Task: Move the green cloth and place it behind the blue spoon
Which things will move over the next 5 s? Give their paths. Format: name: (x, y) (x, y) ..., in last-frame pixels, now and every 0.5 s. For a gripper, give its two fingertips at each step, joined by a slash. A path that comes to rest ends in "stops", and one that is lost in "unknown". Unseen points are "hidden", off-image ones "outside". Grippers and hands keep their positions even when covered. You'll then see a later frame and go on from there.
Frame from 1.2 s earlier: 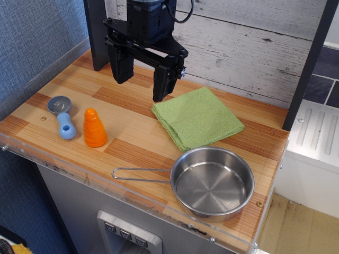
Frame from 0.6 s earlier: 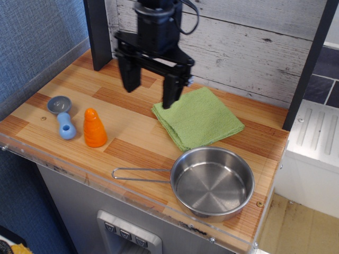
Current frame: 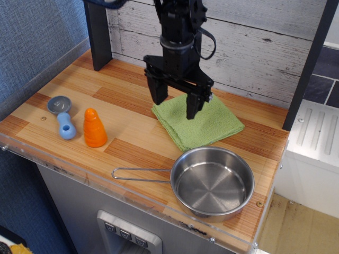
green cloth: (197, 118) (197, 118) (197, 118) (191, 116) (174, 109) (147, 96) (118, 87) (112, 89) (108, 90) stops
black robot gripper: (158, 103)/(191, 119) (174, 111)/(204, 127) (177, 118)/(206, 135) (172, 120)/(200, 136) (155, 112)/(183, 127) (129, 100)/(155, 113) (100, 91)/(126, 103) (94, 93)/(120, 103) (86, 83)/(112, 93) (76, 60)/(105, 71) (74, 56)/(103, 67)

